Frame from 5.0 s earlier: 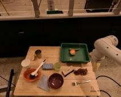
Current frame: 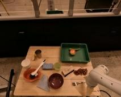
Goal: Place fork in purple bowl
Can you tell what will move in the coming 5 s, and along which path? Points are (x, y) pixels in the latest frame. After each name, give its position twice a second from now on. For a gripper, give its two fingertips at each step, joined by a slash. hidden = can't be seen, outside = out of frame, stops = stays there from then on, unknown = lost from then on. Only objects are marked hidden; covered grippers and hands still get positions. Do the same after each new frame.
silver fork: (81, 83) (81, 83) (81, 83) (81, 83) (81, 83) (81, 83) (81, 83) (81, 85) (81, 83) (80, 81) (79, 80)
robot's right gripper: (89, 94)/(85, 79) (88, 95)/(85, 80) (88, 95)/(85, 80) (89, 95)/(85, 80) (87, 95)/(82, 80) (85, 92)/(80, 80) (83, 87)/(81, 83) (83, 85)/(82, 84) (83, 85)/(82, 84) (81, 82)/(80, 81) (80, 80)/(79, 79)

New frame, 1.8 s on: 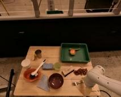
silver fork: (81, 83) (81, 83) (81, 83) (81, 84) (81, 84) (80, 82) (79, 80) (77, 80) (76, 80) (74, 80) (72, 80)
robot's right gripper: (87, 95)/(83, 80) (86, 94)/(81, 79) (84, 89)/(81, 81) (83, 85)/(82, 84) (83, 85)/(82, 84) (81, 83)/(81, 82) (80, 81)/(79, 80) (79, 79)/(79, 79) (78, 79)/(77, 78) (76, 78)/(76, 78) (74, 79)/(74, 78)

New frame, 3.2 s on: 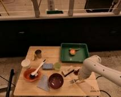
silver fork: (79, 80) (77, 80) (75, 80) (73, 80) (71, 80) (69, 80) (67, 80) (65, 80) (63, 80) (61, 80) (59, 80)
robot's right gripper: (80, 80)/(79, 79) (79, 79)/(78, 79) (77, 79)/(77, 78) (75, 78)/(75, 78) (73, 79)/(73, 78) (71, 79)/(70, 78) (68, 80)/(68, 79) (66, 80)/(65, 79) (62, 81)/(62, 80) (61, 81)/(60, 80) (59, 81)/(59, 80)

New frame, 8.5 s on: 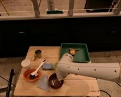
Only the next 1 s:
robot's right gripper: (58, 80)/(58, 79) (59, 80)/(58, 78) (61, 84)/(55, 74)

